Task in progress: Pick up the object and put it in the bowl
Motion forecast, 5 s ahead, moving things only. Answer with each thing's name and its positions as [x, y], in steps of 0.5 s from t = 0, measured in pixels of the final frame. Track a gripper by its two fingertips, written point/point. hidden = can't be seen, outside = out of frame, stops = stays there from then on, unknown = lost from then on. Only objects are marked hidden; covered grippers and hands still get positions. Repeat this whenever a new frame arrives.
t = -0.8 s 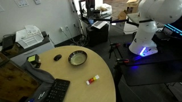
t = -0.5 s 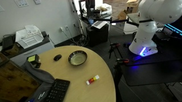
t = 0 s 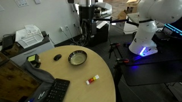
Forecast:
multicolored block stick: [93, 80] [93, 80] [93, 80] [93, 80] [93, 80] [93, 80] [93, 80] [92, 80] [91, 79] [86, 72] [81, 65]
gripper: [84, 34]/[91, 40] [80, 57]/[87, 65] [77, 63]/[84, 70] [80, 66]/[88, 74] [88, 72]/[94, 79] [88, 75]/[94, 82] [89, 78]/[92, 83] [88, 79]/[91, 83] [88, 80]/[90, 83] [80, 72]/[82, 75] [73, 60]/[74, 63]

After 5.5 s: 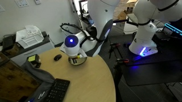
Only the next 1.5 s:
gripper: [73, 57]/[74, 60] [75, 56]/[76, 59] [73, 54]/[74, 61] [73, 52]/[74, 62]

